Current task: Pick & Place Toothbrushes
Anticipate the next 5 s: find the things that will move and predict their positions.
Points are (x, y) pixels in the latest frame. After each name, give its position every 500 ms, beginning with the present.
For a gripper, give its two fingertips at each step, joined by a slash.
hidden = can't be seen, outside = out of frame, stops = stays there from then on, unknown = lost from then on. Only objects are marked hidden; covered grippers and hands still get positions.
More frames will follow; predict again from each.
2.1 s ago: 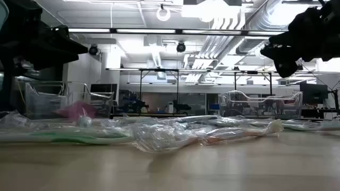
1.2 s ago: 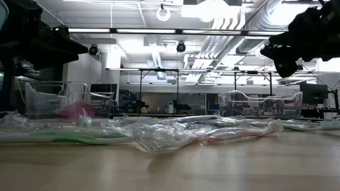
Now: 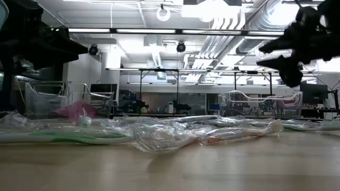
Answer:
pale blue and white toothbrush: (222, 122) (222, 122) (222, 122) (222, 122) (222, 122) (221, 122) (221, 122) (221, 123) (221, 123) (222, 114) (228, 91)
robot's left gripper: (86, 56)/(77, 62) (86, 56)/(77, 62) (88, 45)/(80, 50) (89, 34)/(84, 39) (87, 3)/(86, 11) (88, 3)/(88, 12) (89, 4)/(88, 13) stops
robot's right gripper: (258, 48)/(257, 60) (236, 39)/(239, 50) (229, 78)/(236, 85) (222, 109)/(231, 113) (216, 112)/(225, 116) (217, 113)/(226, 117) (217, 113)/(226, 117) (217, 114)/(226, 118) (215, 124)/(223, 127) (219, 123)/(220, 124) (222, 92)/(222, 92)

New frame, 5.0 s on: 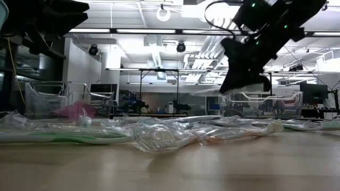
pale blue and white toothbrush: (228, 91) (282, 64) (329, 44) hidden hidden hidden hidden hidden hidden hidden hidden
robot's right gripper: (222, 92)/(222, 92) (281, 68)/(282, 69) outside outside outside outside outside outside outside (304, 80)/(310, 81) (301, 108)/(308, 104)

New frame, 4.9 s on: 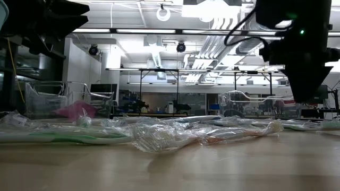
green and white toothbrush: (299, 127) (299, 127) (299, 127) (299, 127) (299, 126) (304, 112) (311, 88) (327, 75) (337, 68) hidden hidden
robot's left gripper: (89, 8)/(88, 18) (91, 13)/(90, 23) (91, 13)/(90, 23) (91, 14)/(90, 23) (91, 14)/(89, 23) stops
robot's right gripper: (300, 104)/(308, 100) (293, 115)/(301, 111) (296, 130)/(304, 126) (297, 129)/(303, 127) (299, 128)/(299, 127) (310, 112)/(310, 112) (311, 82)/(311, 82) outside outside outside outside

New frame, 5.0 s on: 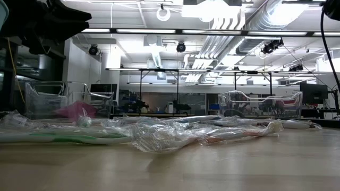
robot's right gripper: outside outside outside outside outside (303, 78)/(309, 79) (290, 100)/(296, 98) (288, 118)/(293, 113) (281, 121)/(287, 117) (275, 121)/(281, 117) (275, 122)/(280, 118)

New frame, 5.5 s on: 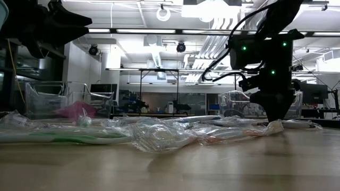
black and white toothbrush: (282, 125) (284, 124) (288, 123) (260, 88) (248, 73) (248, 74) (249, 73) (257, 77) (258, 89) (258, 107) (258, 113)
robot's right gripper: (276, 130)/(280, 126) (277, 129)/(278, 128) (281, 124)/(281, 124) (259, 92)/(259, 92) (248, 72)/(248, 72) (250, 78)/(250, 78) (253, 75)/(253, 74) (263, 79)/(263, 78) (261, 90)/(262, 89) (259, 93)/(261, 87) (240, 89)/(247, 90)

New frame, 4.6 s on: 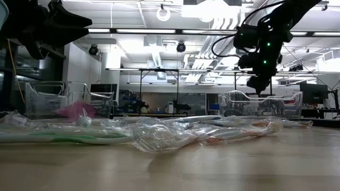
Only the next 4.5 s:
gray wrapped toothbrush: (214, 120) (214, 120) (214, 120) (214, 120) (214, 120) (214, 117) (214, 95) (222, 70) (239, 70) (255, 74)
robot's right gripper: (259, 93)/(262, 87) (237, 88)/(244, 90) (218, 79)/(225, 82) (210, 113)/(219, 113) (214, 126)/(223, 124) (216, 125)/(216, 125) (209, 93)/(209, 93) (231, 64)/(231, 64) (243, 68)/(244, 68) (260, 71)/(260, 71)

